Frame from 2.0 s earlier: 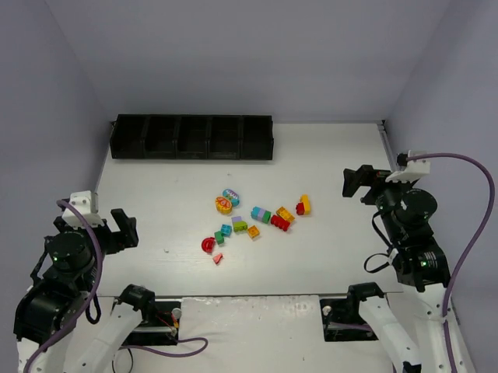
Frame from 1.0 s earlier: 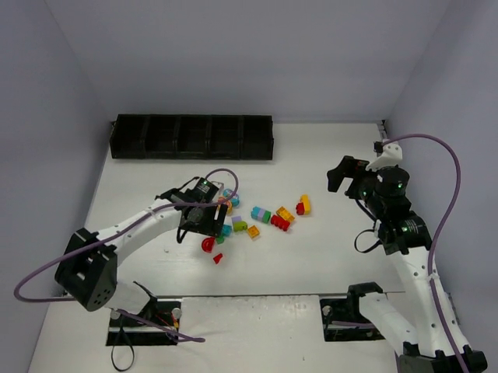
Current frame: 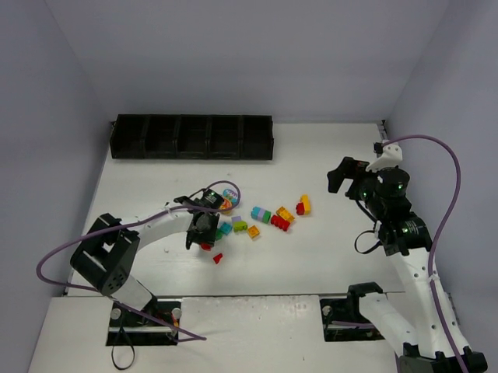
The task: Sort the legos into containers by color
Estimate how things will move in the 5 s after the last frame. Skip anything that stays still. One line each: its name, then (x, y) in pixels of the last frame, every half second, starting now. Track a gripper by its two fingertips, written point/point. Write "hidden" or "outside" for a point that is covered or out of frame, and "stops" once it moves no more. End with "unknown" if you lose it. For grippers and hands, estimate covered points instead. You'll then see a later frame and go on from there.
red rounded lego: (206, 244) (191, 206) hidden hidden hidden (128, 134) (128, 134) (128, 134) (128, 134) hidden hidden
robot's left gripper: (205, 244)/(210, 245) (166, 162)/(168, 162) (137, 137)/(139, 137) (123, 131)/(137, 125) (156, 150)/(174, 148) (211, 232)/(227, 240) (212, 256)/(226, 264) (220, 257)/(221, 258) (184, 176)/(185, 176) (130, 119)/(131, 119) (124, 126)/(130, 124)
robot's right gripper: (329, 173)/(357, 177) (330, 177)/(358, 180) (327, 182)/(355, 183) (329, 190)/(357, 192) (329, 189)/(358, 190) (326, 191)/(354, 189) (324, 191)/(352, 190) (324, 192)/(351, 190) (321, 192)/(348, 189) (317, 190)/(343, 188) (315, 189)/(341, 189)

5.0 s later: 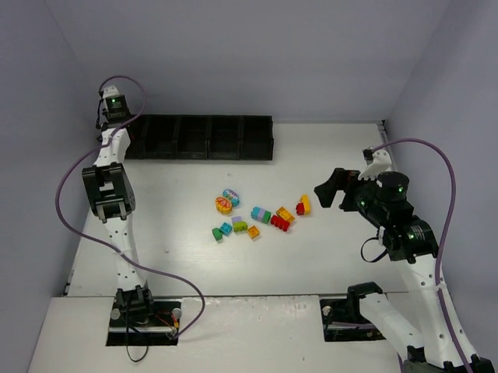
long red lego: (280, 223) (280, 223) (280, 223) hidden hidden hidden hidden hidden hidden hidden (128, 145)
robot's left gripper: (124, 126)/(129, 124) (132, 130)/(150, 125) (255, 186)/(277, 194) (265, 223)/(286, 232) (272, 225)/(292, 234) (276, 223)/(289, 229) (259, 211)/(273, 217) (148, 138)/(164, 135) (120, 129)/(132, 124) (124, 132)/(139, 125) (125, 131)/(143, 123)
robot's right gripper: (315, 189)/(341, 189) (316, 189)/(342, 189) (319, 188)/(345, 188) (323, 190)/(349, 191) (324, 191)/(351, 193) (324, 192)/(351, 193) (323, 192)/(349, 193) (313, 187)/(339, 188) (313, 183)/(340, 187) (313, 187)/(340, 192) (310, 188)/(328, 193)

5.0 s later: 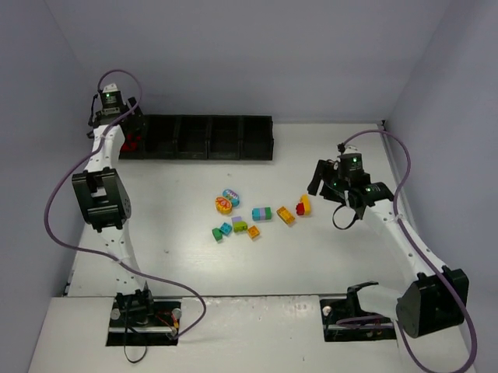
red square lego: (300, 208) (300, 208) (300, 208) (299, 208) (297, 204) (294, 178) (293, 181) (295, 184) (294, 185) (291, 190) (258, 183)
yellow curved lego: (305, 204) (305, 204) (305, 204) (305, 204) (304, 201) (302, 176) (301, 180) (303, 182) (301, 183) (299, 188) (298, 190)
robot's left gripper: (128, 131)/(146, 123) (222, 167)/(241, 169) (226, 182)/(245, 186) (234, 189)/(253, 194) (240, 189)/(258, 194) (262, 193)/(274, 195) (275, 187)/(288, 189) (283, 188)/(295, 190) (291, 184)/(296, 185) (291, 189)/(295, 189) (265, 187)/(269, 188)
robot's right gripper: (309, 188)/(327, 193) (303, 191)/(318, 196) (297, 195)/(310, 198) (300, 199)/(304, 200) (300, 200)/(304, 201) (296, 165)/(300, 166) (293, 172)/(297, 173) (295, 172)/(299, 173) (294, 172)/(298, 173) (294, 176)/(297, 177) (296, 180)/(299, 181)

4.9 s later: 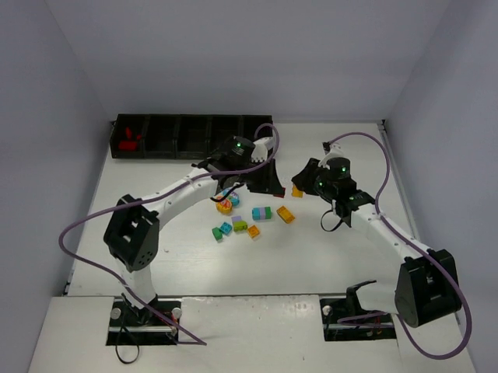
red square lego: (280, 192) (166, 145) hidden (132, 137) hidden (132, 137) (132, 137) (132, 137) (132, 137) hidden (132, 137)
yellow curved lego: (297, 190) (300, 191) (300, 192) (298, 190) (295, 179) (292, 179) (293, 180) (292, 180) (256, 176) hidden (170, 134)
robot's left gripper: (278, 193)/(282, 193) (176, 148)/(180, 146) (122, 130)/(126, 126) (123, 140)/(136, 127) (217, 145)/(234, 142) (267, 180)/(284, 184) (280, 179)/(297, 182) (291, 181)/(295, 182) (267, 191)/(271, 191) (176, 135)/(181, 134) (159, 134)/(170, 133)
robot's right gripper: (294, 180)/(297, 180) (296, 181)/(300, 182) (295, 181)/(299, 182) (294, 183)/(297, 183) (290, 168)/(293, 169) (288, 168)/(291, 170) (288, 169)/(291, 170) (288, 169)/(291, 171) (280, 168)/(298, 176) (288, 164)/(308, 170) (292, 172)/(312, 178)

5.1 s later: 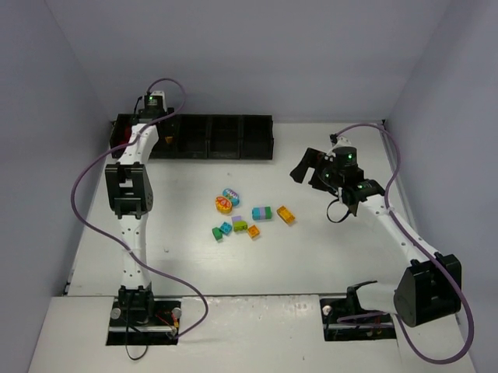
yellow square lego: (253, 232) (253, 232) (253, 232) (253, 232) hidden hidden hidden (164, 144) hidden (163, 146) (163, 146)
robot's left gripper: (156, 134)/(172, 133) (195, 147)/(211, 150) (253, 215)/(266, 226) (251, 225)/(262, 235) (254, 231)/(256, 233) (208, 153)/(213, 154) (161, 128)/(165, 127) (159, 129)/(174, 126) (211, 174)/(228, 182) (216, 201)/(231, 211) (220, 204)/(232, 213)
robot's right gripper: (292, 174)/(312, 180) (305, 173)/(321, 178) (304, 178)/(321, 183) (304, 179)/(321, 185) (304, 180)/(320, 186) (304, 180)/(320, 186) (303, 182)/(319, 187) (301, 183)/(317, 189) (292, 183)/(309, 187) (284, 188)/(301, 191) (283, 188)/(301, 191)

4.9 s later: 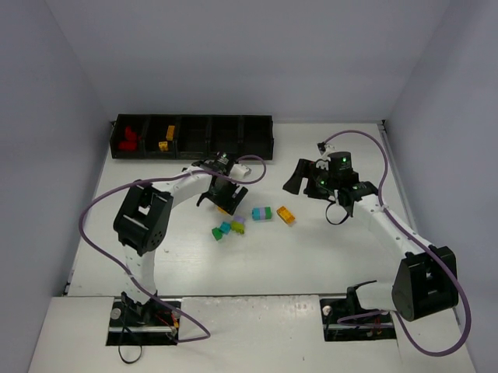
yellow oval printed lego: (223, 205) hidden hidden hidden hidden (253, 195) hidden hidden hidden (163, 137) (163, 137)
blue oval printed lego: hidden (237, 191) (255, 181) (260, 183) (261, 185) (268, 183) (287, 174) (291, 177) (286, 170) (271, 145) (265, 133)
robot's left gripper: (219, 204)/(233, 213) (224, 197)/(235, 205) (242, 184)/(250, 196) (246, 185)/(254, 197) (247, 186)/(255, 198) (249, 191)/(256, 203) (202, 170)/(214, 178) (151, 122)/(165, 122) (153, 130)/(173, 129) (169, 132)/(191, 130) (192, 193)/(214, 195)
robot's right gripper: (284, 188)/(301, 191) (276, 181)/(292, 184) (256, 180)/(271, 181) (253, 182)/(266, 183) (252, 182)/(260, 183) (260, 185)/(263, 186) (283, 171)/(288, 172) (287, 177)/(291, 177) (287, 179)/(291, 180) (266, 142)/(271, 142) (260, 131)/(266, 131)

